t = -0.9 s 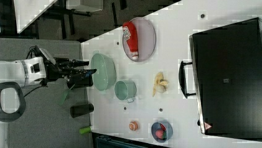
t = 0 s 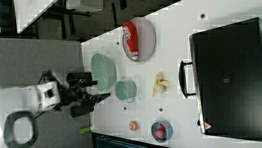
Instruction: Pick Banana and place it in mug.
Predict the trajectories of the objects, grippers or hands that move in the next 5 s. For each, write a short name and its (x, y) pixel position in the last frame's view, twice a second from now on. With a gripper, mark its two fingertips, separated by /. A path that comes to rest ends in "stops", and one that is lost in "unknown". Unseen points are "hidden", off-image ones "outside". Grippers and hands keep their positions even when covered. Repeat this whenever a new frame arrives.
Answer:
peeled plush banana: (160, 84) (160, 84) (160, 84) (161, 83) (157, 81) (148, 78) (126, 78) (99, 81) (101, 85) (104, 89) (110, 90)
black robot gripper: (98, 82)/(111, 94) (121, 82)/(134, 84) (142, 83)/(154, 78) (152, 88)/(162, 83) (153, 89)/(161, 85) (145, 86)/(152, 84) (124, 85)/(131, 85) (98, 86)/(104, 88) (100, 89)/(105, 92) (101, 93)/(106, 95) (98, 91)/(105, 95)

